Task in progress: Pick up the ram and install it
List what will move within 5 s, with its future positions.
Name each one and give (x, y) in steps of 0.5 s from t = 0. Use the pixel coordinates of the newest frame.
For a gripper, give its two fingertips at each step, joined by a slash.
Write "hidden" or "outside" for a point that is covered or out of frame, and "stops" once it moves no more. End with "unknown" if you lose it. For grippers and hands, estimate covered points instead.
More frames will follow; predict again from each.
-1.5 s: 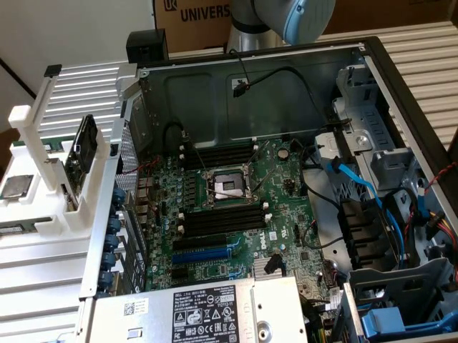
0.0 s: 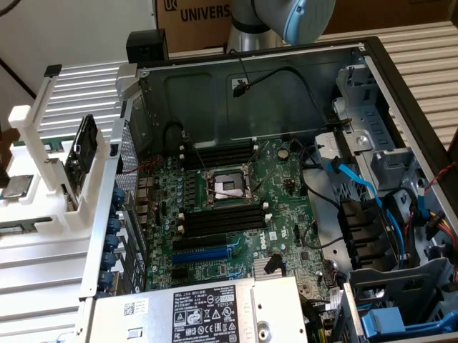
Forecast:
black robot gripper: (0, 188)/(4, 177) (6, 193)/(10, 182) (11, 198)/(15, 186) (17, 203)/(21, 191) (21, 207)/(25, 195) (21, 208)/(25, 195) (21, 209)/(25, 196) (21, 209)/(25, 197) (21, 209)/(25, 197) (22, 210)/(25, 197) (24, 213)/(27, 200)

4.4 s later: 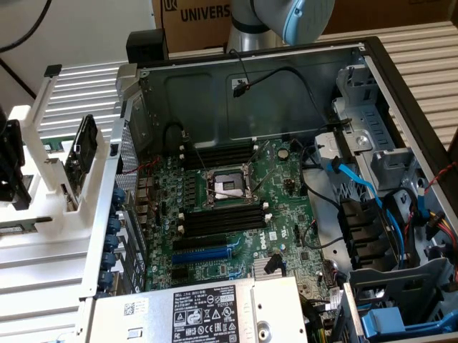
black robot gripper: (21, 209)/(25, 197) (24, 212)/(27, 200) (25, 214)/(28, 202) (25, 215)/(27, 202) (24, 216)/(27, 203) (24, 218)/(27, 205) (26, 220)/(28, 207) (27, 223)/(30, 210) (28, 225)/(31, 213) stops

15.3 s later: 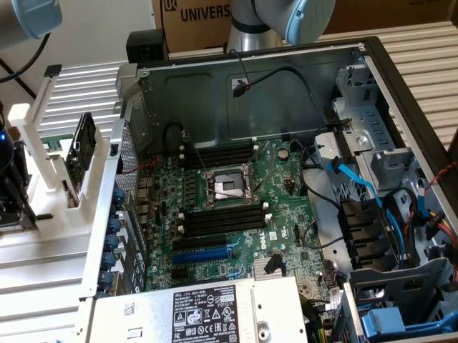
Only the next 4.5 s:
green RAM stick: (17, 224) (17, 224) (17, 223) (16, 220) (14, 215) (11, 211) (9, 203) (6, 196) (3, 184) (0, 171)
black robot gripper: (28, 226)/(29, 222) (28, 226)/(29, 222) (28, 225)/(29, 222) (26, 223)/(27, 219) (24, 216)/(25, 213) (21, 210)/(21, 207) (16, 203)/(17, 199) (12, 196)/(13, 192) outside outside

